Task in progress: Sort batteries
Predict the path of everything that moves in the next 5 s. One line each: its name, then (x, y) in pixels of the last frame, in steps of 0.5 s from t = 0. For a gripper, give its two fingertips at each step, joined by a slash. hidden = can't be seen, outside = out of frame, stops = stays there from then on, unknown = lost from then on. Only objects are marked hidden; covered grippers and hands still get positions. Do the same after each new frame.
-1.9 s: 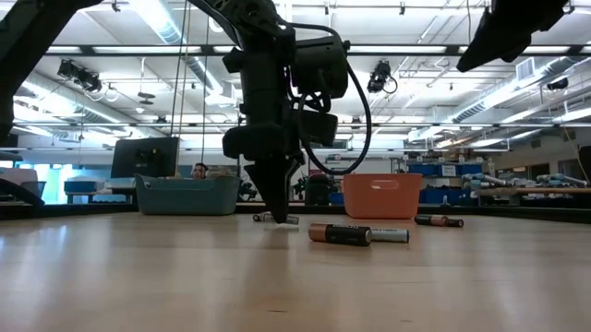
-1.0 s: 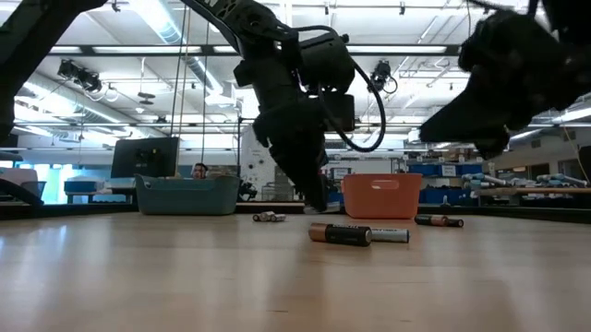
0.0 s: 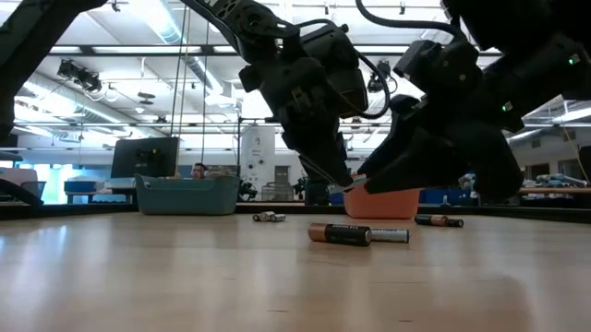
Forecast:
silver battery: (348, 184) (349, 177) (349, 175) (349, 172) (403, 133) (443, 104) hidden hidden hidden hidden hidden
robot's left gripper: (346, 185)/(346, 183) (350, 177)/(349, 174) (352, 171)/(351, 169) (354, 174)/(352, 165) (369, 116)/(365, 109) (368, 111)/(365, 105) (321, 85)/(319, 80) (303, 78)/(302, 73) (303, 79)/(302, 74) (302, 78)/(301, 74) (304, 74)/(304, 72)
robot's right gripper: (366, 189)/(359, 175) (361, 179)/(357, 171) (360, 176)/(358, 172) (361, 176)/(359, 172) (403, 135)/(400, 133) (531, 80)/(521, 84) outside outside outside outside outside

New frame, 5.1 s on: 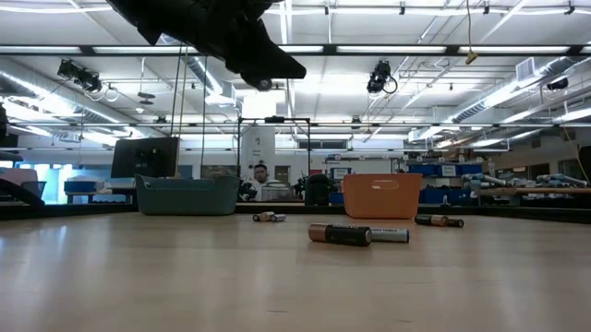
black and copper battery: (431, 220) (431, 220) (431, 220) (431, 220) (431, 220) (431, 220) (433, 220) (395, 189) (328, 100) (296, 24) (292, 5)
thin black and copper battery: (448, 222) (448, 222) (448, 222) (448, 222) (448, 222) (448, 222) (451, 220) (448, 218) (444, 216) stops
robot's left gripper: (304, 73)/(304, 72) (303, 74)/(303, 73) (283, 100)/(283, 100) (254, 100)/(254, 99) (253, 108)/(253, 108) (252, 112)/(252, 112) (252, 112)/(252, 112) (253, 106)/(253, 106) (261, 68)/(260, 64) (276, 34)/(272, 14) (294, 18)/outside
robot's right gripper: outside outside (552, 116)/(551, 116) (416, 174)/(419, 175) (413, 209)/(421, 207) (418, 219)/(427, 217) (416, 225)/(419, 225) (385, 202)/(387, 202) (307, 84)/(308, 87) outside/(284, 2) outside

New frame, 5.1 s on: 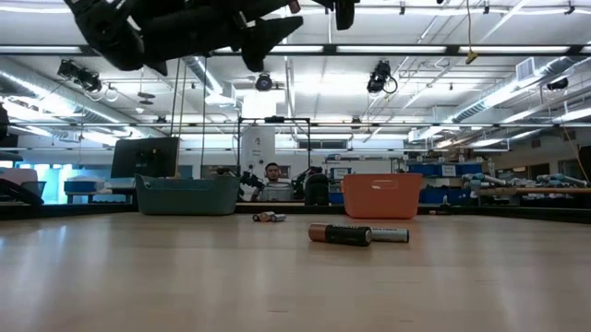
black and copper battery: (291, 1) hidden hidden (284, 56) (239, 120) (200, 162) hidden hidden hidden hidden hidden
robot's left gripper: (302, 19)/outside (305, 0)/outside (305, 0)/outside (299, 51)/(299, 48) (235, 134)/(237, 133) (193, 171)/(195, 171) (183, 203)/(186, 203) (184, 209)/(190, 211) (201, 193)/(210, 195) (225, 165)/(234, 166) (242, 120)/(250, 117)
robot's right gripper: outside outside outside outside/(317, 3) (351, 66)/(352, 66) (359, 81)/(359, 81) (360, 84)/(360, 84) (363, 88)/(364, 88) (362, 85)/(362, 85) (392, 113)/(392, 112) (424, 167)/(425, 167)

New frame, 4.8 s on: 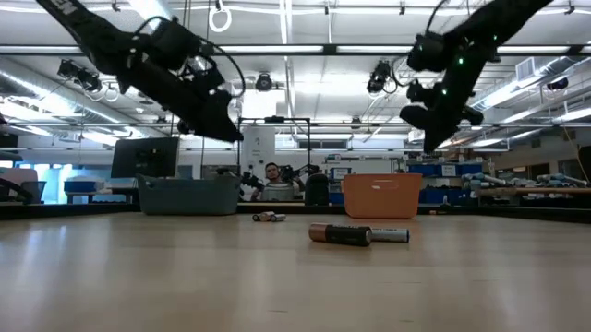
robot's left gripper: (235, 141)/(244, 140) (245, 112)/(253, 108) (246, 111)/(253, 107) (247, 111)/(253, 107) (248, 110)/(254, 107) (250, 105)/(256, 102) stops
robot's right gripper: (425, 154)/(426, 154) (426, 190)/(426, 189) (436, 199)/(436, 199) (441, 192)/(442, 192) (442, 176)/(443, 176) (425, 191)/(425, 191) (427, 205)/(427, 205) (433, 205)/(433, 205) stops

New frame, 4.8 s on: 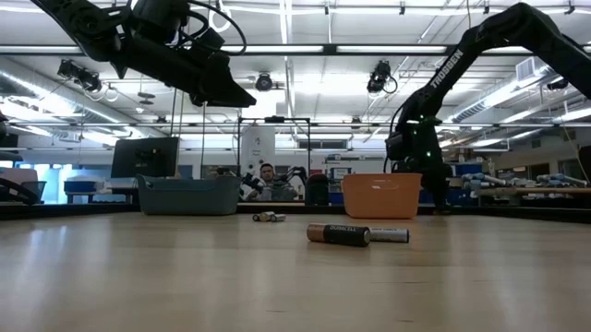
orange plastic bin: (381, 196) (381, 196) (381, 196) (383, 195) (386, 195) (396, 192) (392, 196) stops
robot's right gripper: (440, 212)/(440, 212) (437, 203)/(437, 203) (437, 209)/(435, 209) (435, 211)/(433, 211) (437, 213)/(434, 213) (439, 212)/(437, 212) (433, 203)/(430, 203) (436, 203)/(434, 203) (436, 208)/(433, 208) (436, 203)/(434, 203) (423, 197)/(423, 197)

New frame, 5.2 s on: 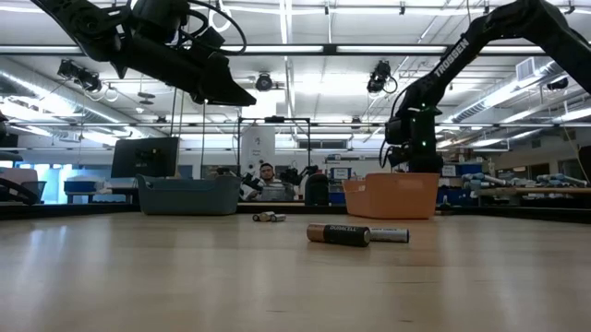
robot's right gripper: (425, 201)/(423, 200) (437, 207)/(434, 207) (439, 209)/(436, 209) (439, 211)/(437, 211) (439, 211)/(435, 211) (441, 216)/(438, 215) (440, 213)/(440, 213) (442, 210)/(442, 210) (418, 179)/(418, 179) (434, 147)/(434, 147) (457, 181)/(457, 181)

